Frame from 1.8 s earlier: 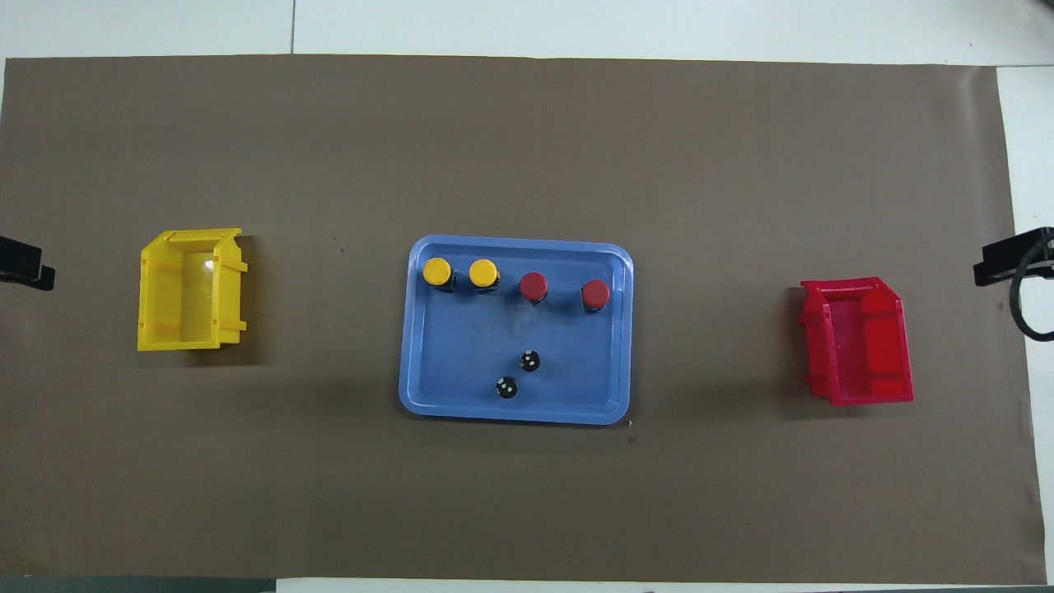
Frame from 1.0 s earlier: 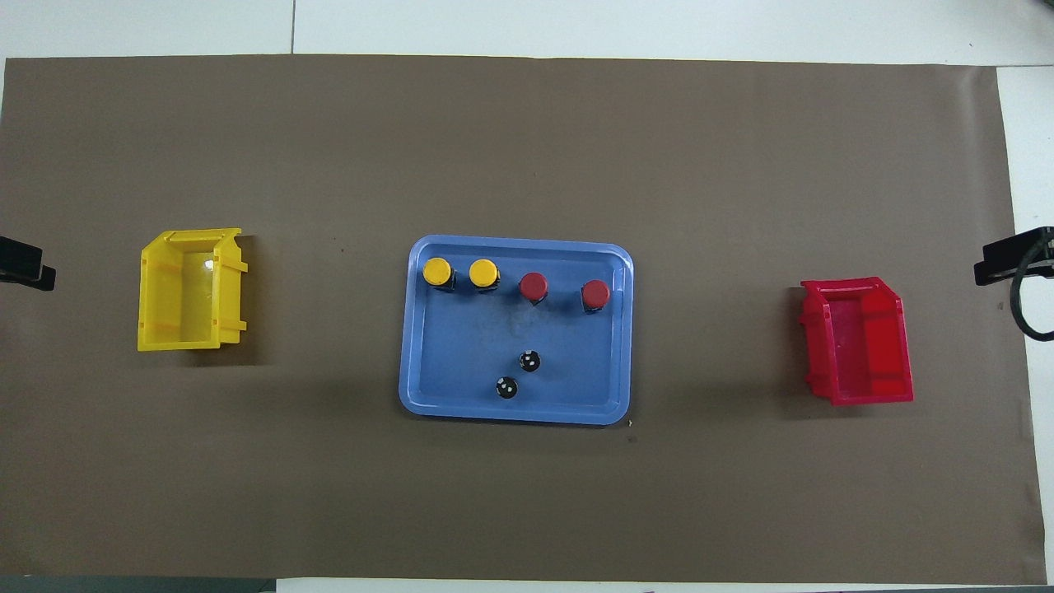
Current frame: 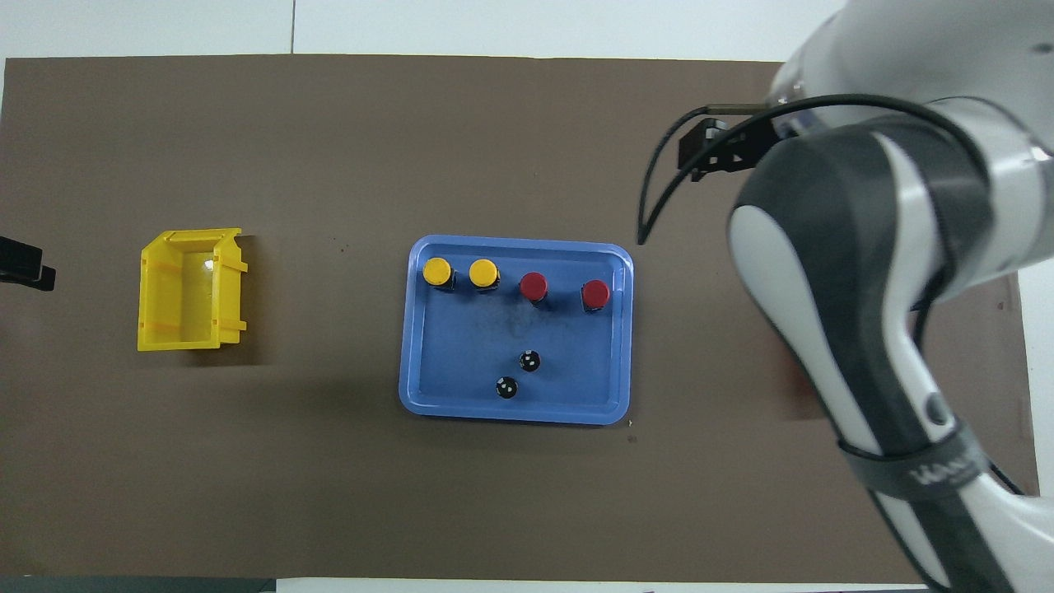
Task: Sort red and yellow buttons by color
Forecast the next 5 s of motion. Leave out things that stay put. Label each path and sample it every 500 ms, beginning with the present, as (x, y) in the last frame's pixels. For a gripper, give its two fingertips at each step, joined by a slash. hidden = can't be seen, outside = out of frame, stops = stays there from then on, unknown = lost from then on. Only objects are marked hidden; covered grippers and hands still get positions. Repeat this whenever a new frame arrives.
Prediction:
red push button: (595, 295) hidden (595, 295) hidden hidden hidden (723, 262) (892, 315) (874, 342) (862, 356) (858, 361)
yellow push button: (438, 273) (438, 273) (438, 273) (438, 273) (438, 273) (438, 273) (438, 273) (438, 273) hidden (438, 273) (404, 273)
robot's left gripper: (42, 279)/outside (42, 279)/outside (42, 279)/outside (42, 279)/outside (42, 279)/outside (90, 265)/outside (353, 252)/(275, 270) (431, 271)/(385, 281) (460, 273)/(419, 281) (453, 268)/(417, 276) (432, 258)/(404, 265)
robot's right gripper: (785, 176)/(699, 172) (645, 236)/(579, 231) (631, 277)/(570, 274) (623, 289)/(569, 287) (617, 291)/(575, 290) (613, 284)/(586, 283) (771, 247)/(738, 247) (924, 307)/(893, 309) (897, 334)/(868, 335) (877, 348)/(850, 349) (874, 355)/(845, 357)

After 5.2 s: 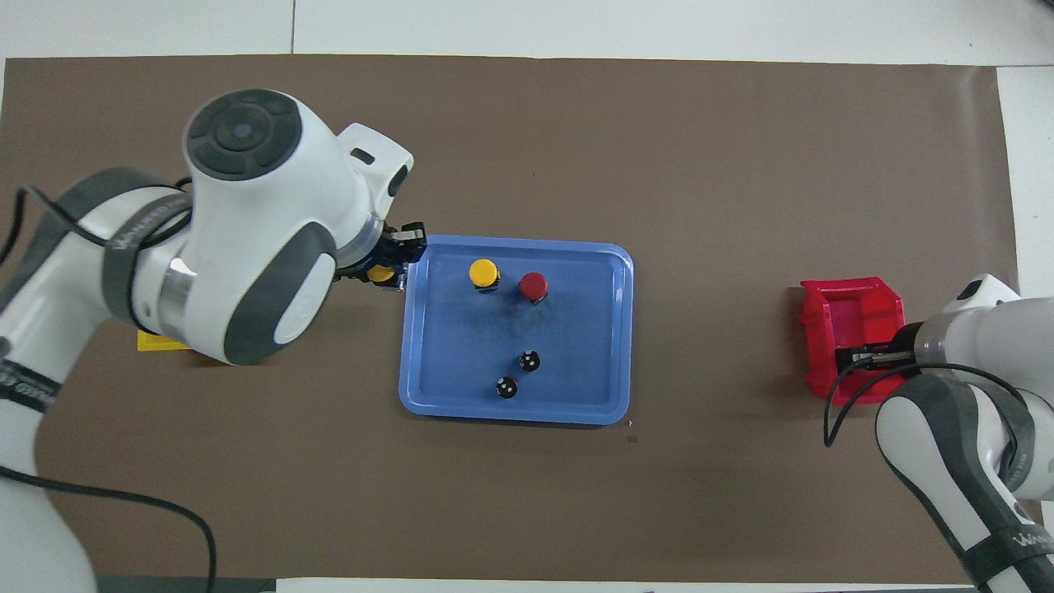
red push button: (534, 287) (534, 287) (534, 287) (534, 287) hidden hidden hidden hidden (842, 244) (862, 270) (868, 294)
yellow push button: (384, 273) (163, 286) (164, 301) (181, 310) (188, 310) (188, 310) (188, 310) (188, 310) hidden (188, 310) (188, 310)
robot's left gripper: (371, 267)/(340, 274) (153, 275)/(120, 282) (167, 291)/(138, 300) (188, 304)/(161, 311) (198, 304)/(168, 313) (199, 300)/(162, 310) (143, 283)/(69, 296) (86, 287)/outside (358, 245)/(285, 256) (507, 276)/(443, 287) (506, 268)/(453, 278)
robot's right gripper: (882, 354)/(842, 357) (927, 325)/(880, 331) (765, 256)/(691, 257) (579, 259)/(513, 254) (563, 271)/(503, 265) (567, 281)/(516, 276) (563, 285)/(519, 281) (588, 251)/(560, 249) (841, 227)/(807, 228) (893, 261)/(864, 264) (908, 279)/(879, 283)

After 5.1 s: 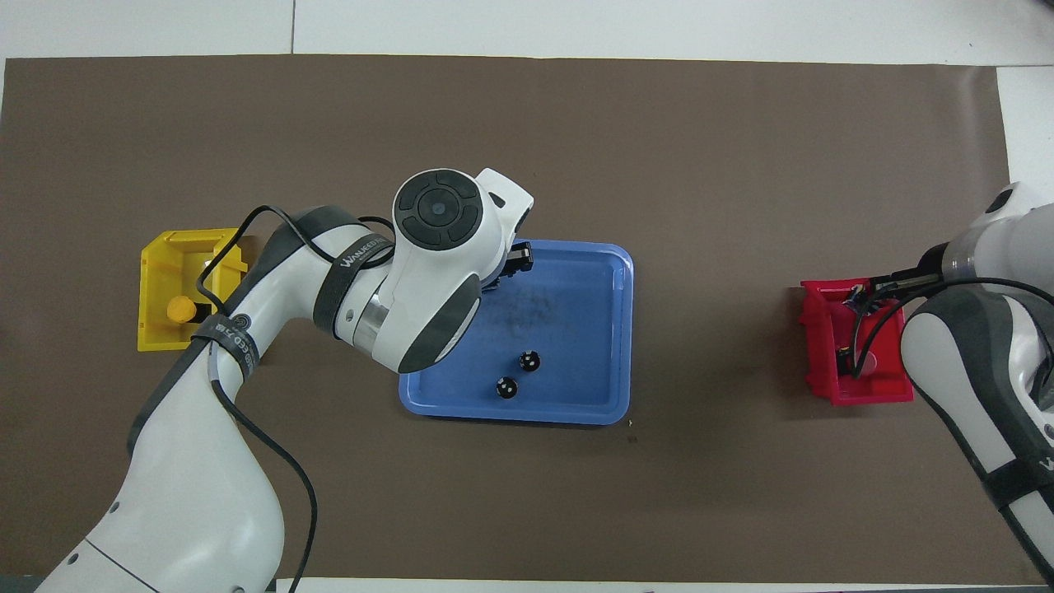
red push button: (868, 300) (860, 312) stops
yellow push button: hidden hidden (484, 275) (435, 268) (253, 244) (143, 240) (162, 251) (172, 258) (185, 262) stops
robot's left gripper: (504, 267)/(455, 276) (501, 264)/(461, 272) (500, 261)/(461, 269) (486, 259)/(460, 265) (269, 227)/(235, 236) (149, 226)/(119, 232) (167, 241)/(138, 243) (179, 248)/(151, 250) (196, 254)/(170, 256) (202, 254)/(165, 257) (207, 254)/(158, 257)
robot's right gripper: (901, 286)/(873, 290) (884, 302)/(856, 307) (876, 308)/(849, 313) (908, 293)/(864, 302) (980, 268)/(901, 277) (1043, 284)/(953, 288) outside/(978, 282) outside/(996, 281) outside/(990, 284) stops

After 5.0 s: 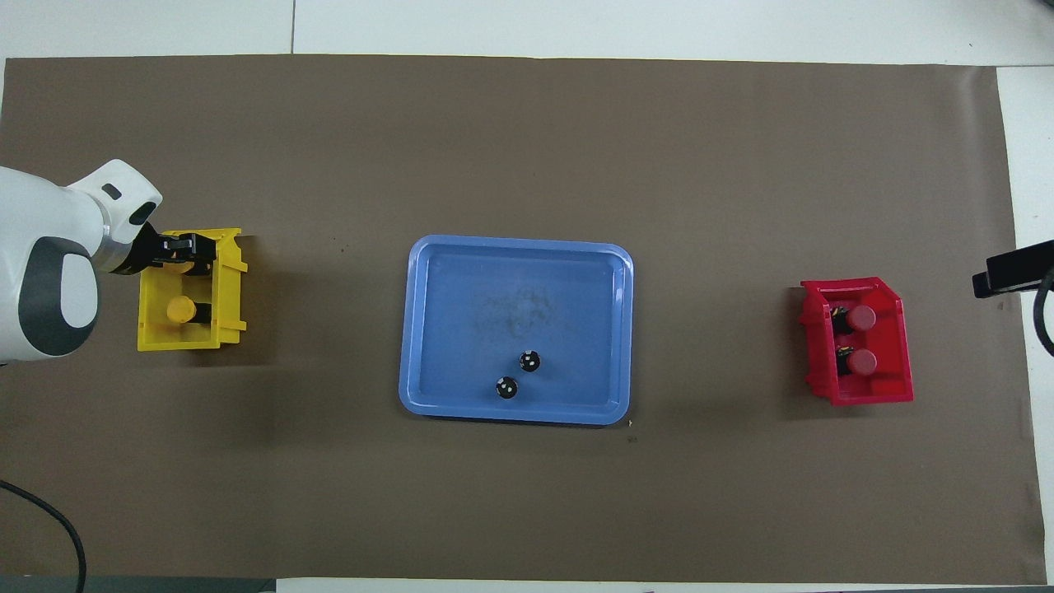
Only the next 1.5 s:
robot's left gripper: (207, 254)/(158, 257) (206, 254)/(160, 257) (176, 239)/(113, 244) (92, 235)/(5, 238)

